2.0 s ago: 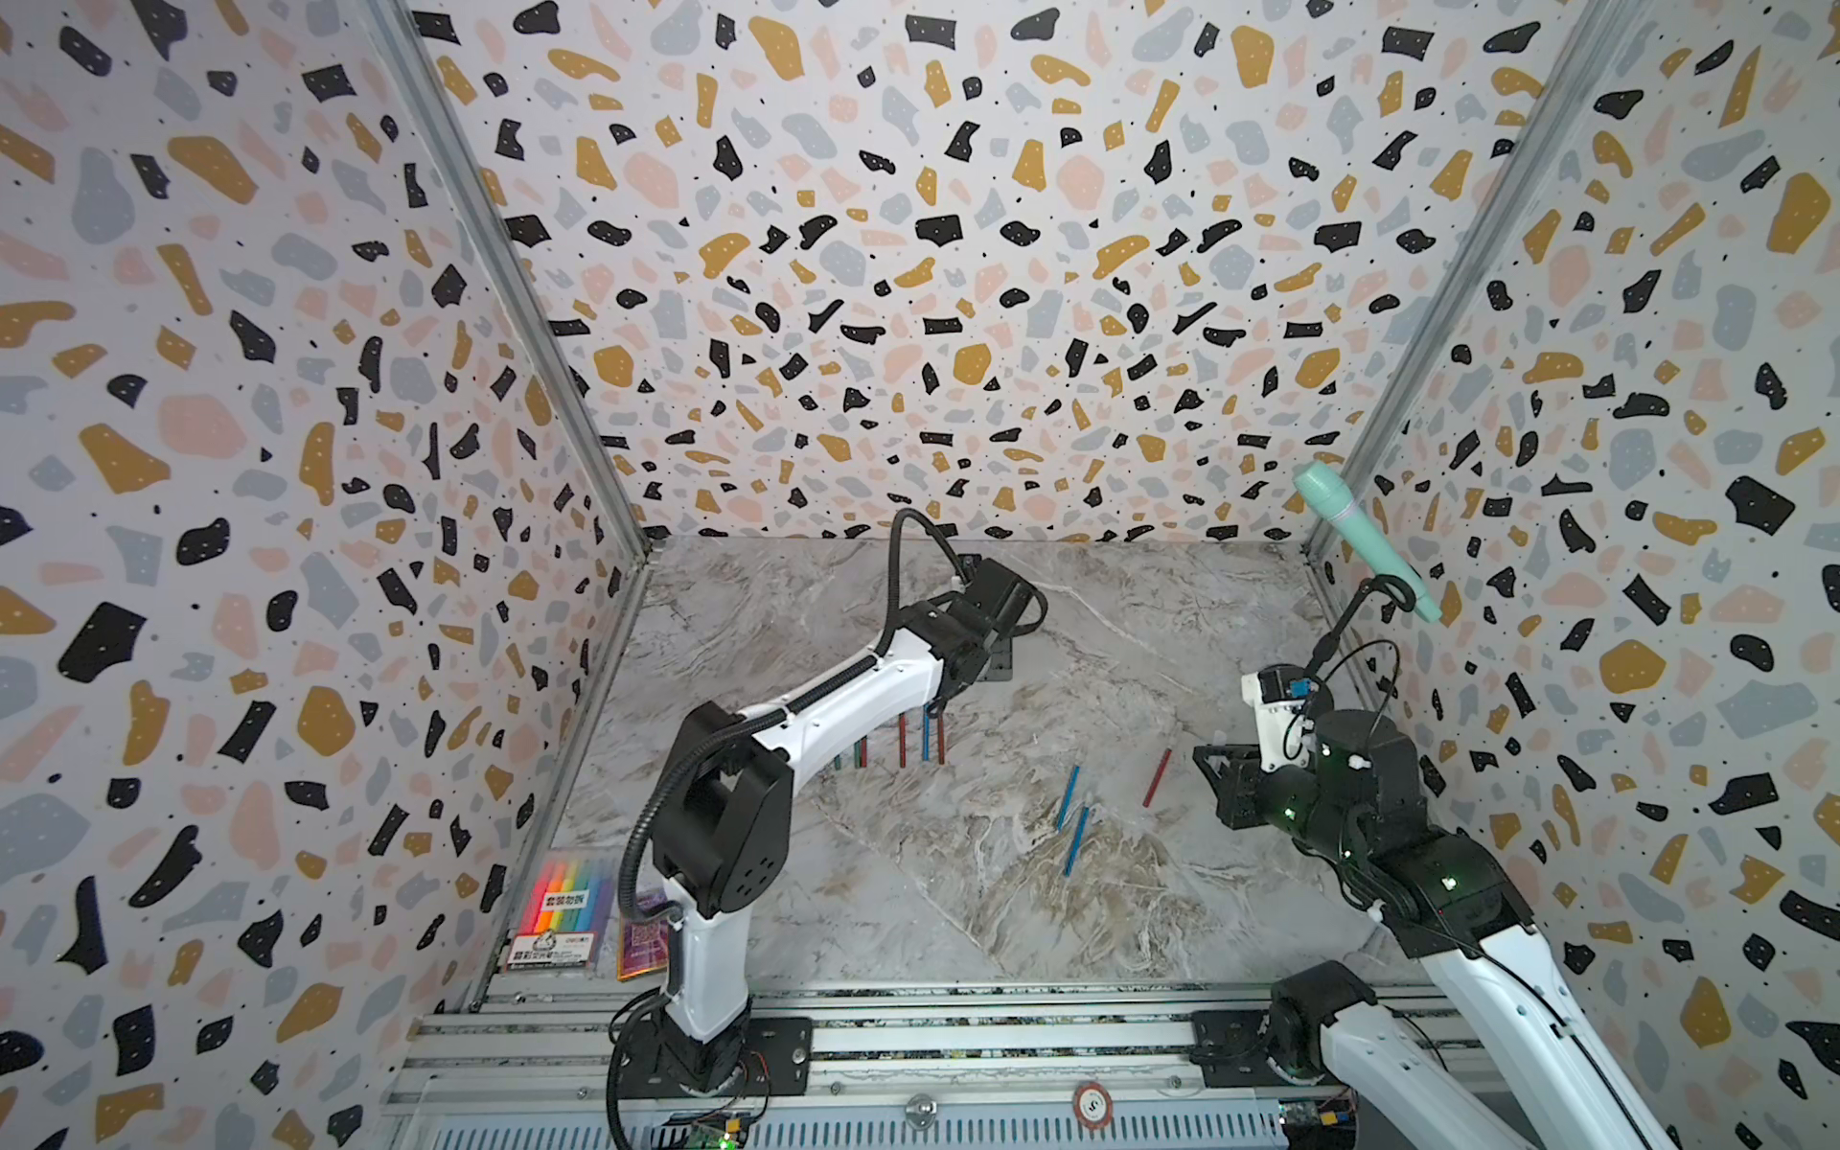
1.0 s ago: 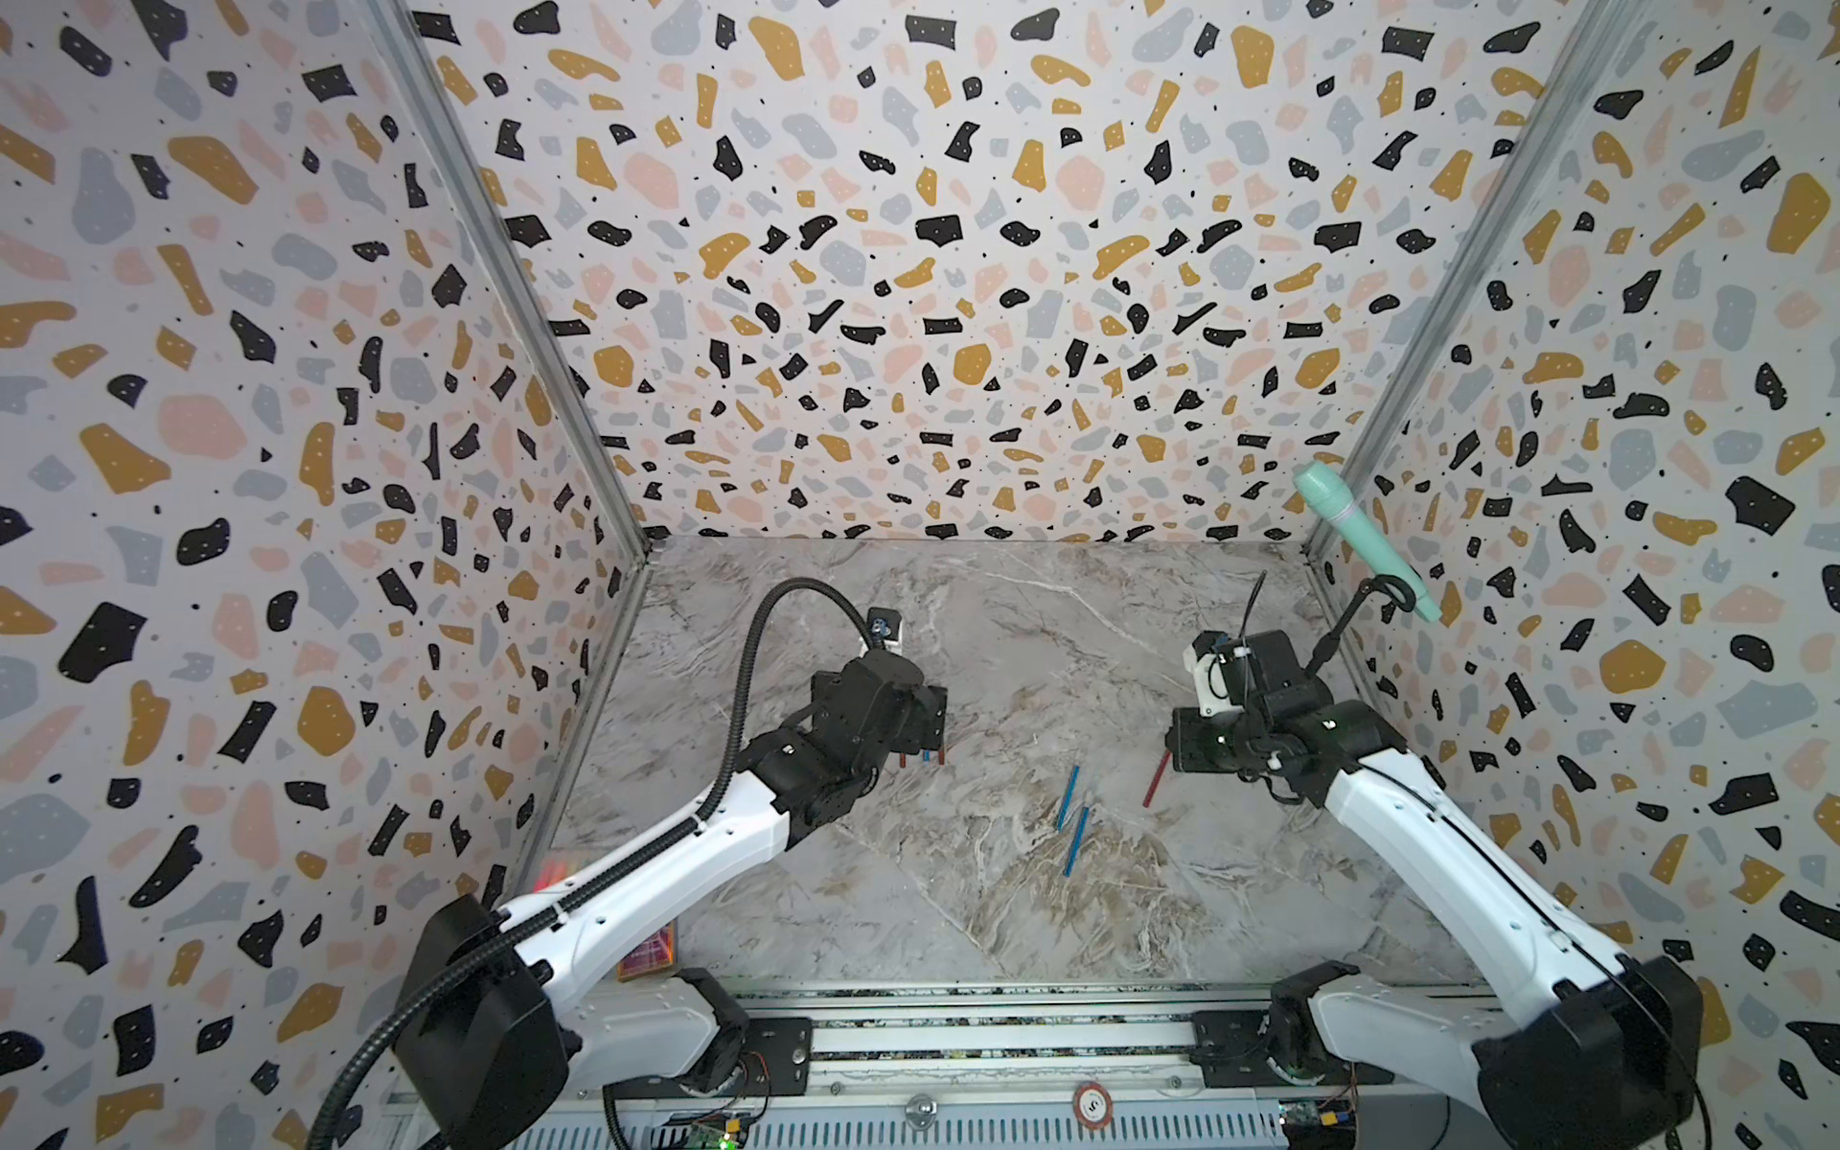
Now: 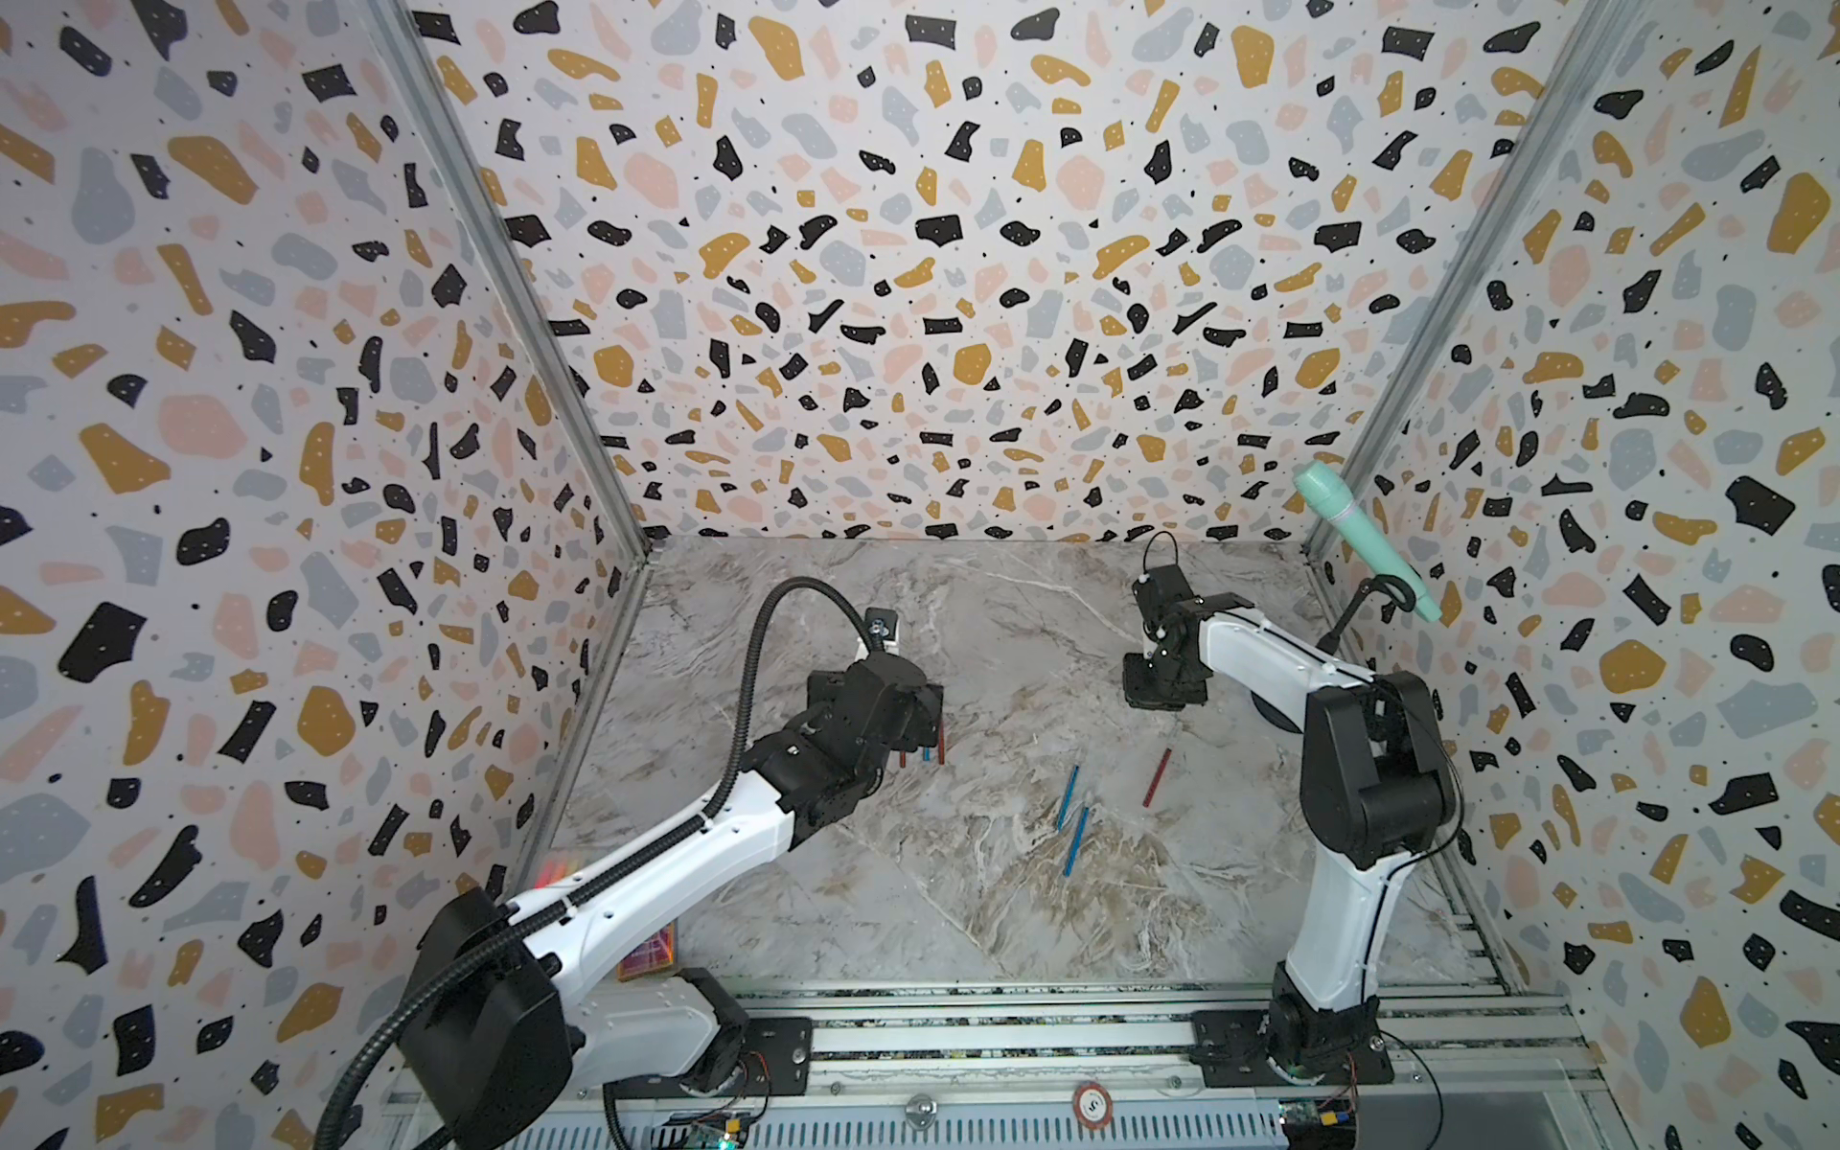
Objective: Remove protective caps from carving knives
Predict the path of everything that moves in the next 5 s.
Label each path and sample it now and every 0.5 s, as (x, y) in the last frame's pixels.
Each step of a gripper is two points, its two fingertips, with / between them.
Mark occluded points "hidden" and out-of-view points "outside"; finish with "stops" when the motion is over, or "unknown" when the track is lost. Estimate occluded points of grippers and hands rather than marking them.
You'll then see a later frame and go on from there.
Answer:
robot's left gripper: (844, 676)/(924, 685) (846, 676)/(925, 687) (847, 678)/(926, 689) (848, 680)/(926, 693) (850, 680)/(928, 694) (886, 691)/(962, 708) (987, 764)/(1059, 788) (1032, 793)/(1087, 812) (1036, 793)/(1076, 806) (1054, 793)/(1081, 802) (1065, 794)/(1078, 798)
robot's right gripper: (1143, 698)/(1150, 698) (1157, 682)/(1164, 682) (1156, 695)/(1162, 695) (1152, 699)/(1167, 700) (1153, 699)/(1167, 700) (1163, 650)/(1204, 656) (1168, 720)/(1231, 725) (1180, 749)/(1243, 751) stops

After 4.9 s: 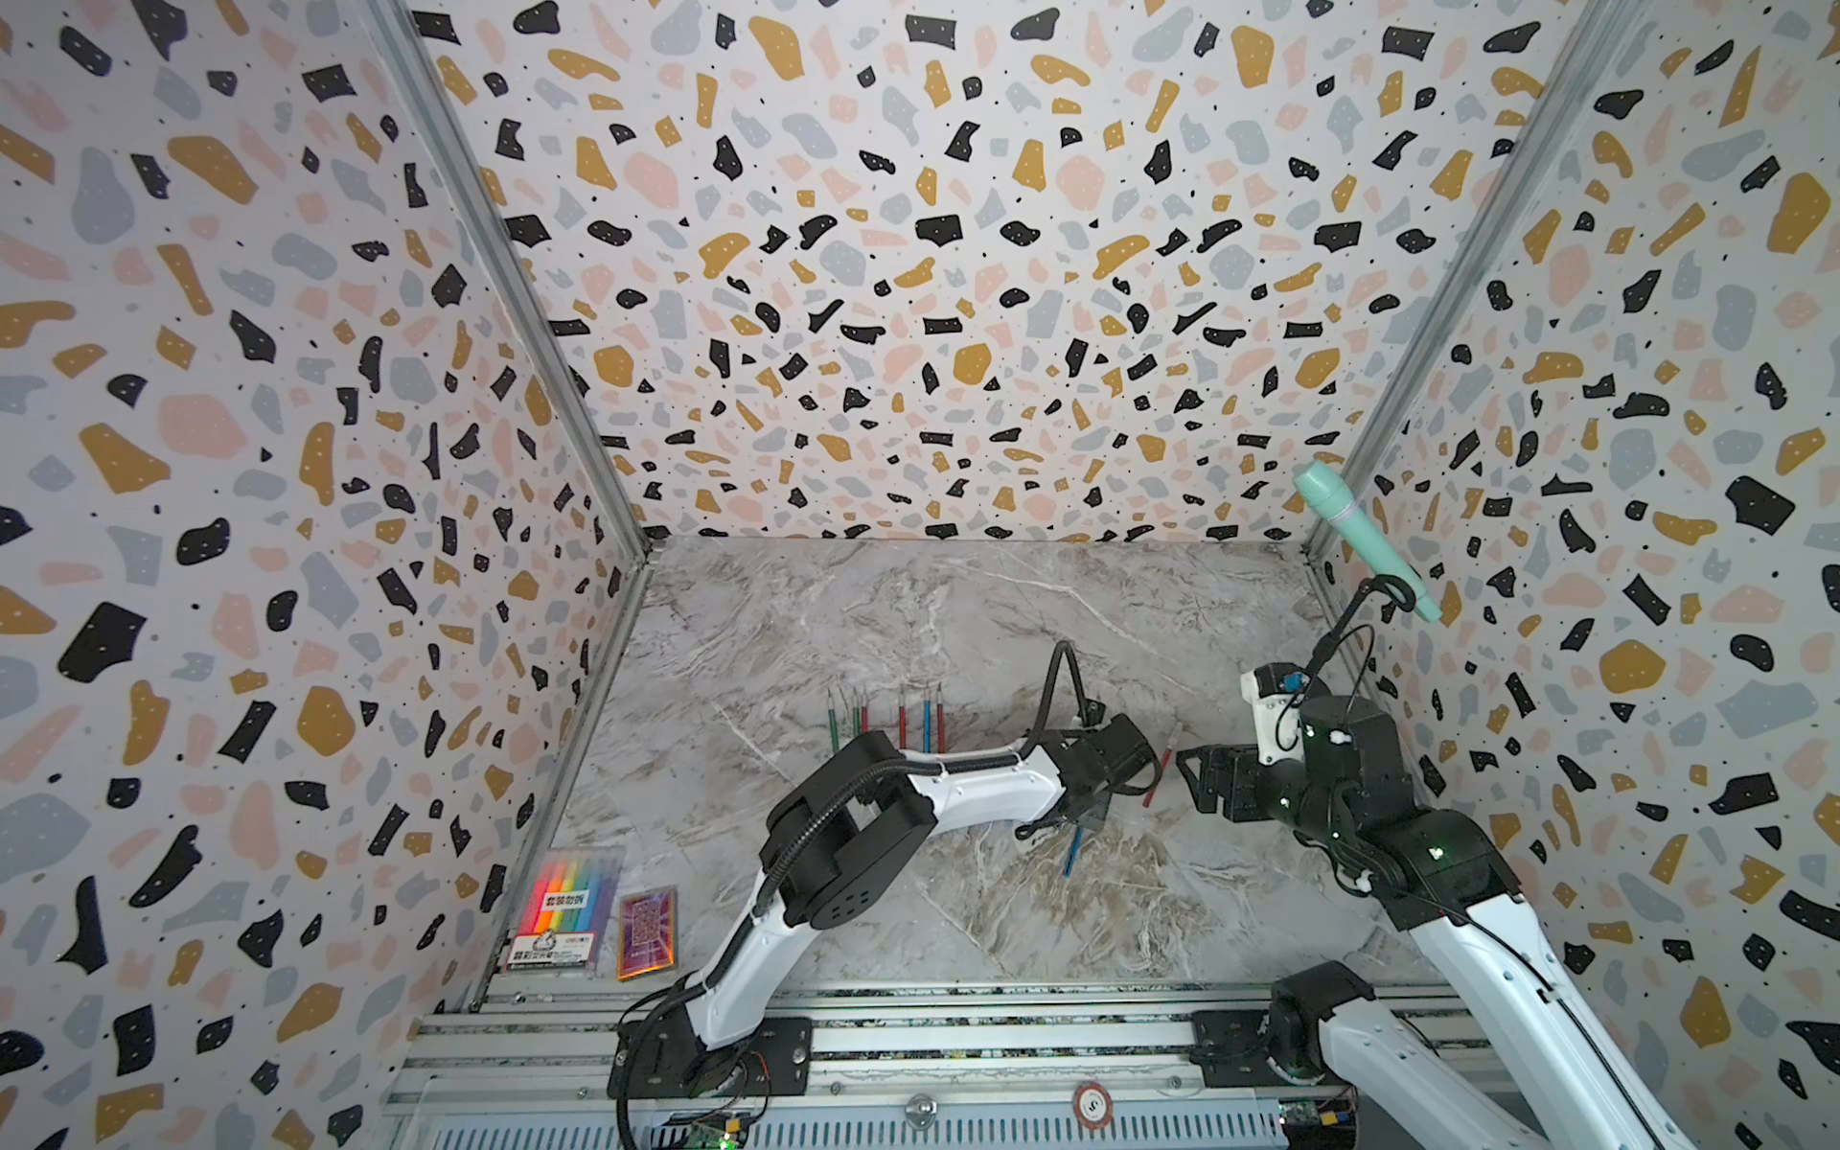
robot's left gripper: (1062, 793)/(1079, 799) (1070, 794)/(1072, 795) (1059, 791)/(1061, 792) (1067, 784)/(1069, 785) (1082, 789)/(1084, 790) (1083, 792)/(1084, 792) (1090, 797)/(1092, 797) (1099, 805)/(1111, 811) (1106, 812)/(1108, 814) (1093, 834)/(1096, 835) (1048, 750)/(1051, 750)
robot's right gripper: (1177, 752)/(1239, 752) (1178, 752)/(1239, 752) (1177, 752)/(1239, 752) (1148, 729)/(1194, 734) (1094, 753)/(1124, 759) (1087, 747)/(1106, 751) (1092, 737)/(1096, 738) (1096, 741)/(1100, 741) (1096, 743)/(1100, 744) (1121, 660)/(1125, 661) (1186, 653)/(1192, 655)

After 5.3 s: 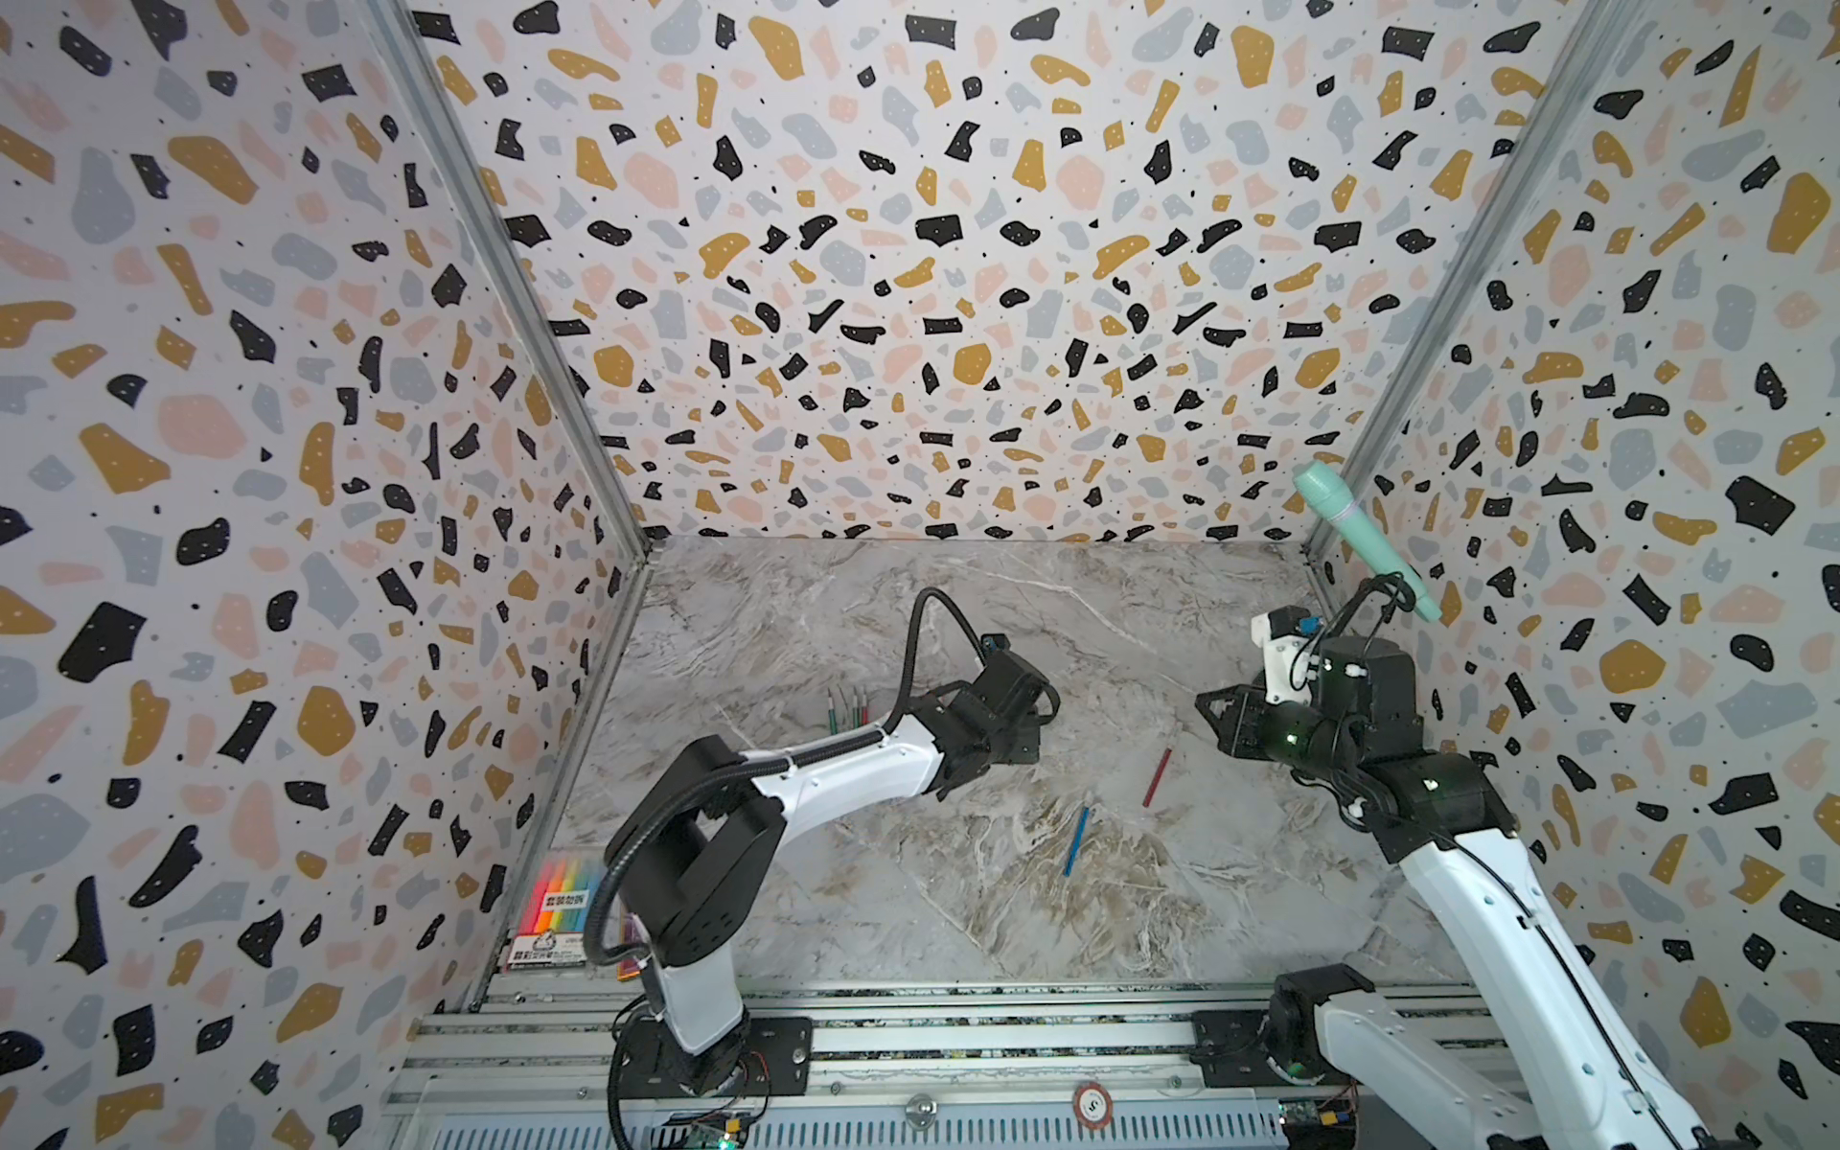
robot's left gripper: (1014, 728)/(1017, 728) (987, 721)/(990, 721) (971, 727)/(973, 727) (966, 733)/(969, 733) (964, 732)/(969, 732) (959, 732)/(970, 732) (956, 731)/(968, 731) (950, 719)/(965, 719) (969, 670)/(991, 669) (918, 686)/(970, 686) (884, 739)/(953, 737)
robot's right gripper: (1198, 697)/(1205, 698) (1195, 732)/(1202, 733) (1193, 737)/(1200, 738) (1191, 737)/(1198, 738) (1190, 737)/(1197, 738) (1190, 738)/(1197, 738) (1190, 738)/(1197, 738) (1190, 738)/(1196, 739) (1187, 742)/(1194, 744) (1191, 714)/(1198, 716) (1179, 707)/(1186, 708)

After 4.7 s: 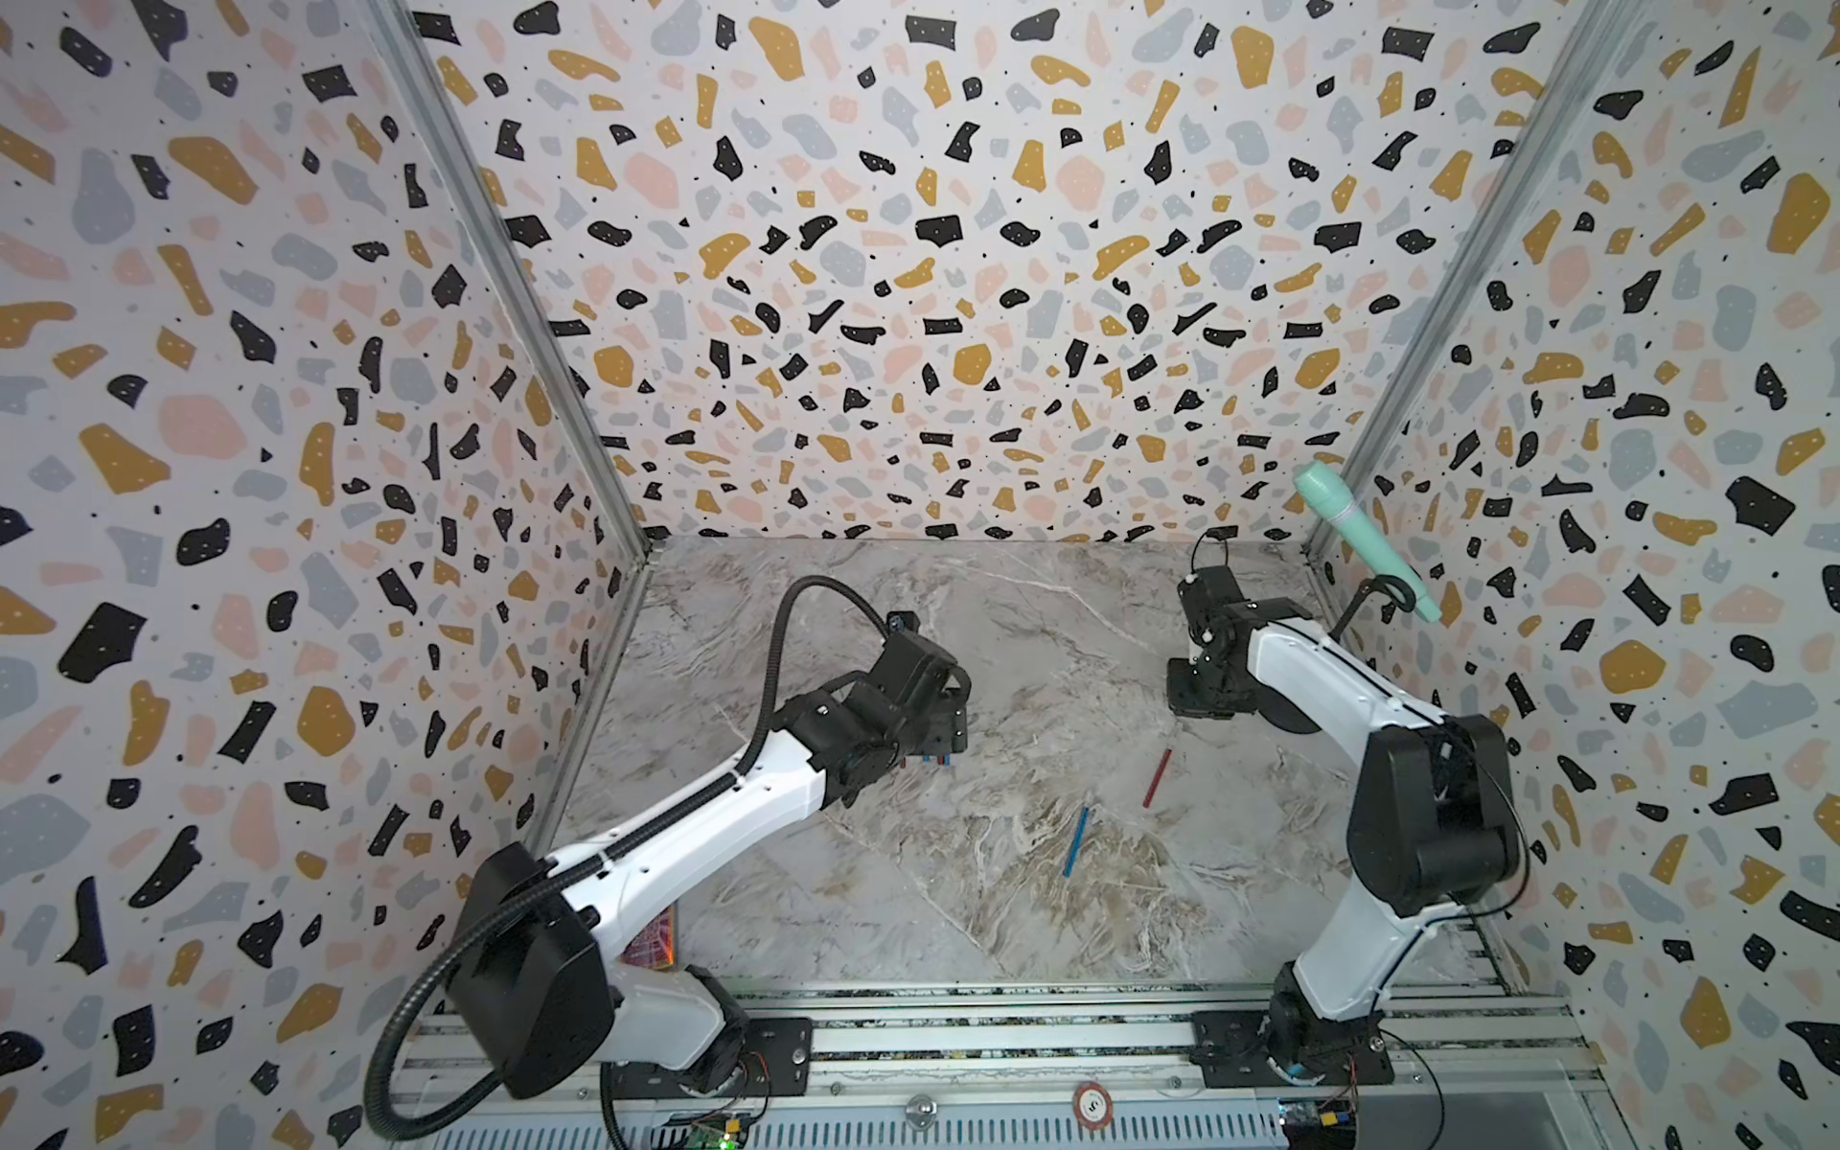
blue carving knife: (1075, 839) (1075, 839) (1075, 839) (1075, 839) (1075, 839) hidden hidden hidden hidden (1104, 811) hidden
robot's left gripper: (896, 710)/(959, 710) (883, 749)/(952, 746) (897, 755)/(966, 754) (903, 759)/(972, 759) (908, 766)/(977, 767) (987, 824)/(1055, 837) (1059, 849)/(1105, 863) (1076, 835)/(1092, 841) (1073, 837)/(1076, 838) (1085, 808)/(1087, 808) (1105, 818)/(1107, 818)
robot's right gripper: (1189, 705)/(1197, 705) (1177, 702)/(1184, 703) (1172, 700)/(1179, 700) (1170, 704)/(1177, 704) (1165, 704)/(1180, 705) (1198, 628)/(1226, 634) (1208, 668)/(1258, 680) (1215, 682)/(1267, 691) (1204, 688)/(1255, 697) (1148, 731)/(1177, 737) (1106, 761)/(1132, 767)

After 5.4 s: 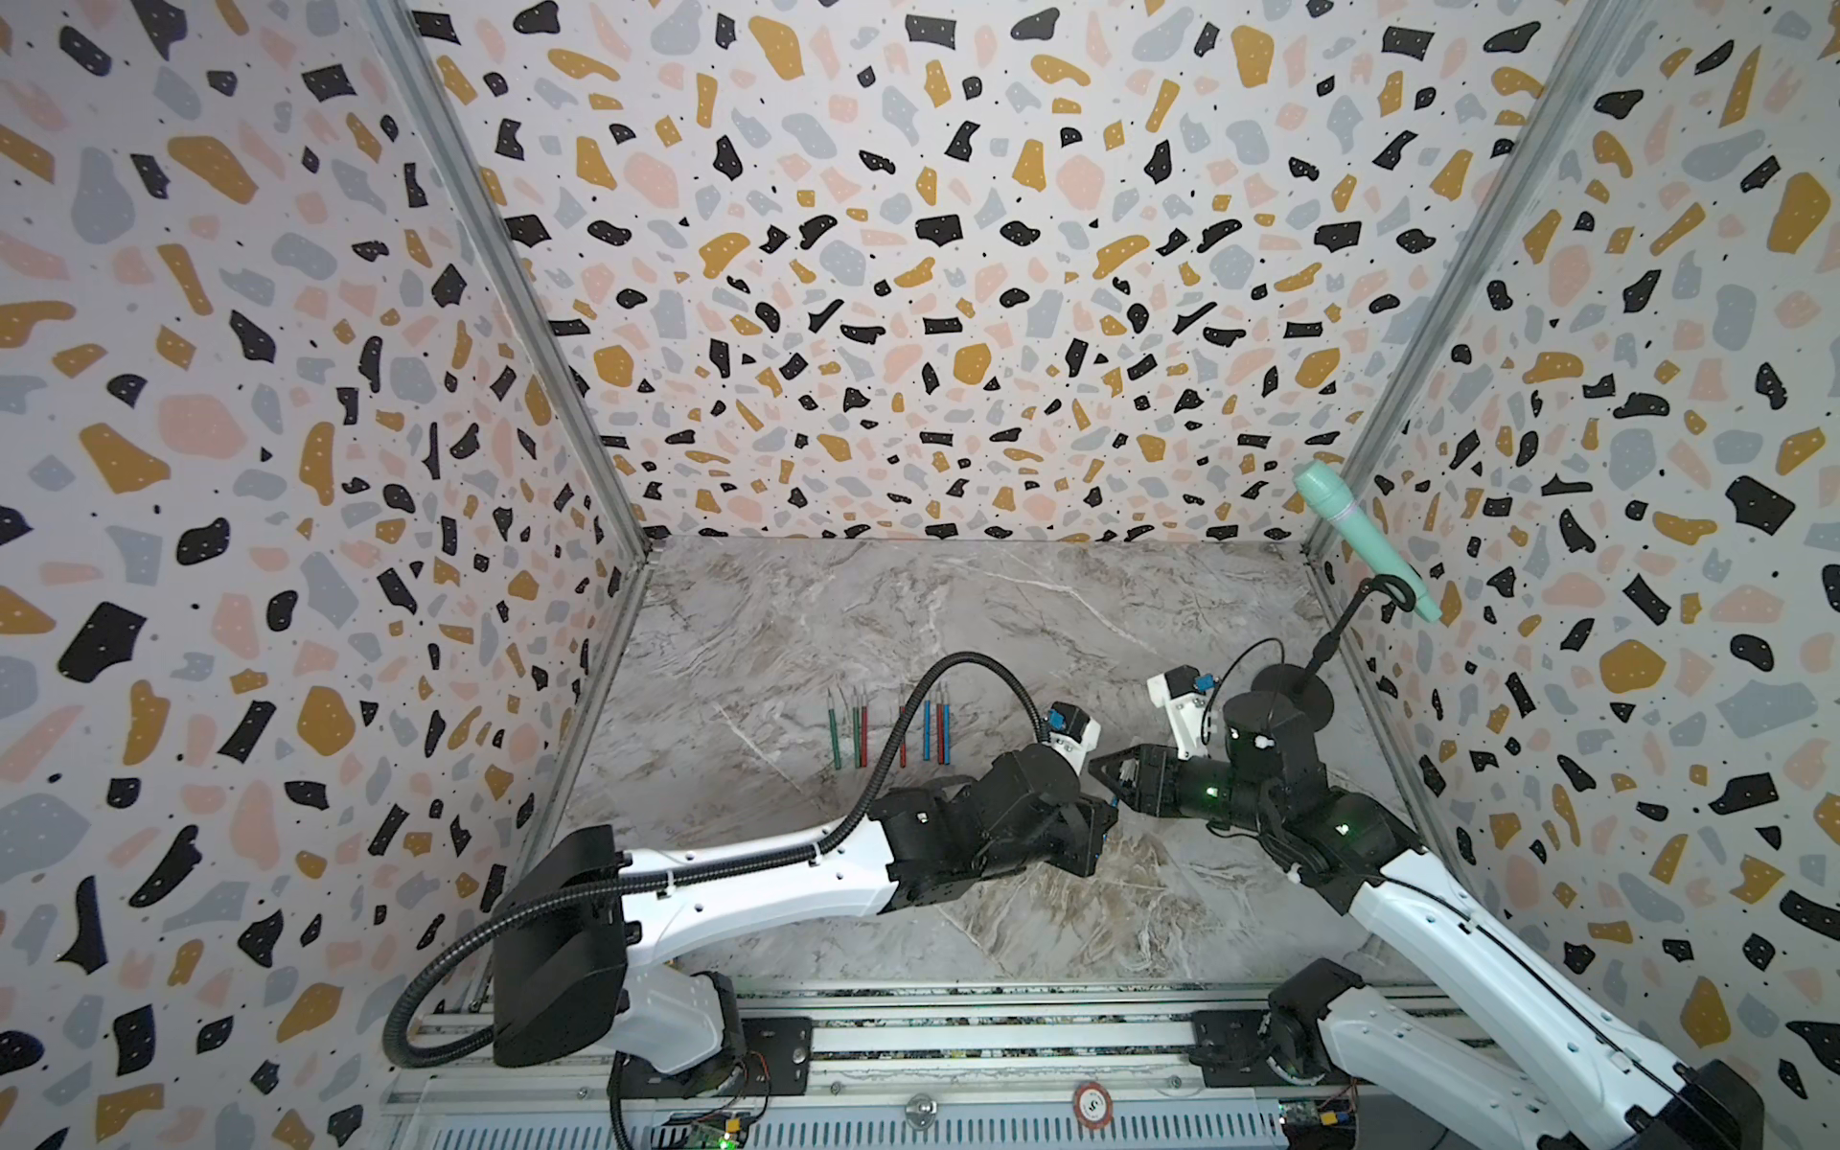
blue carving knife: hidden (1110, 816) (1110, 815) (1110, 803) (1110, 786) (1110, 770) (1107, 771) (1087, 822) hidden hidden hidden
robot's left gripper: (1109, 815)/(1111, 815) (1109, 816)/(1110, 816) (1096, 816)/(1122, 824) (1115, 829)/(1118, 830) (1124, 816)/(1127, 817) (1124, 790)/(1127, 791) (1116, 816)/(1119, 816) (1030, 778)/(1033, 778) (980, 735)/(983, 734) (969, 734)/(973, 733) (962, 734)/(968, 734)
robot's right gripper: (1090, 764)/(1104, 765) (1102, 753)/(1106, 754) (1104, 751)/(1108, 752) (1097, 764)/(1101, 765) (1102, 740)/(1107, 741) (1098, 711)/(1102, 712) (1130, 651)/(1135, 653) (1181, 580)/(1187, 582) (1135, 685)/(1141, 686) (1138, 700)/(1145, 700) (1137, 702)/(1144, 702)

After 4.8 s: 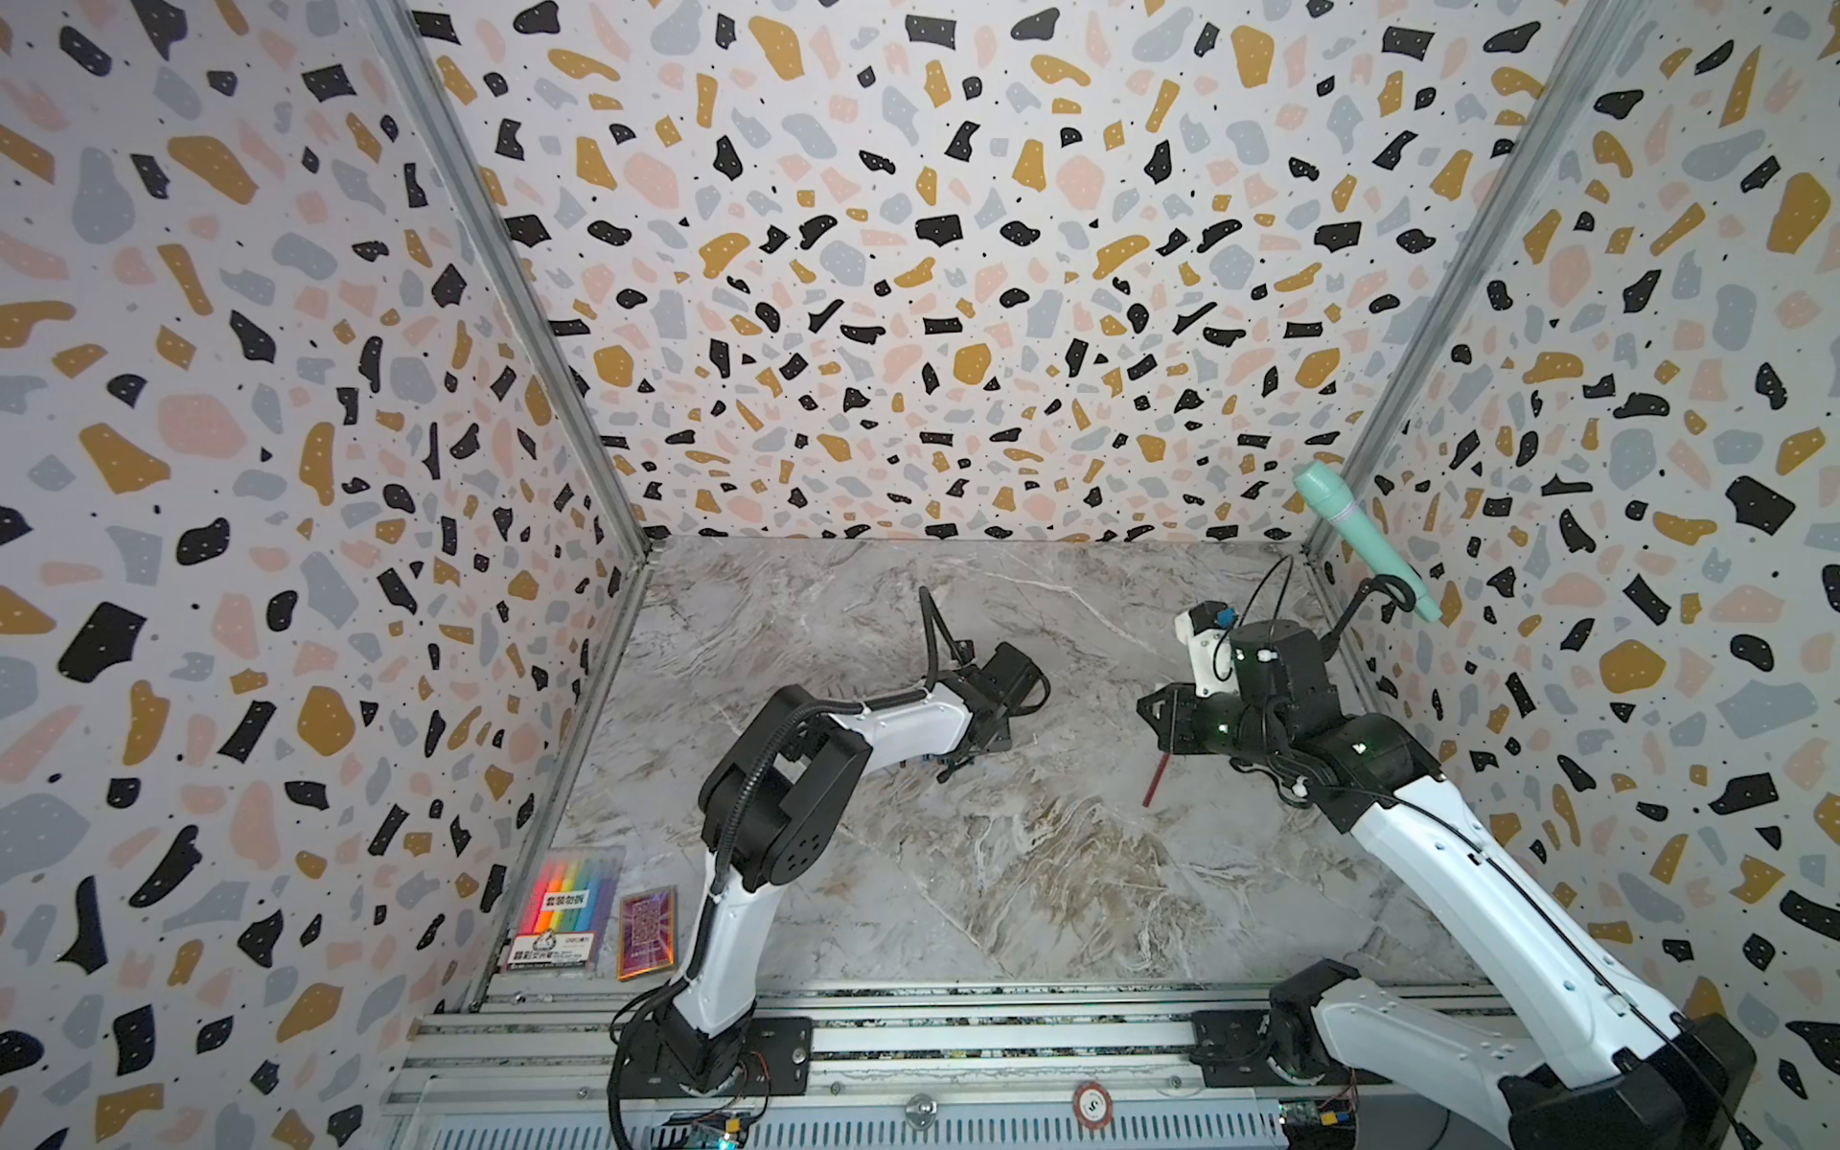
robot's left gripper: (966, 733)/(969, 733) (962, 735)/(970, 735) (956, 732)/(971, 732) (980, 617)/(1013, 616) (808, 639)/(890, 631) (755, 687)/(843, 680) (761, 684)/(848, 678) (784, 688)/(870, 689) (974, 729)/(1049, 761) (1113, 747)/(1175, 783) (1136, 774)/(1173, 797)
robot's right gripper: (1137, 702)/(1144, 702) (1136, 702)/(1143, 703) (1136, 711)/(1143, 711) (1108, 704)/(1115, 704) (1070, 680)/(1077, 680) (1055, 702)/(1062, 702) (1053, 702)/(1069, 702) (1056, 665)/(1078, 666) (1192, 629)/(1260, 644) (1256, 667)/(1334, 687) (1286, 676)/(1364, 696)

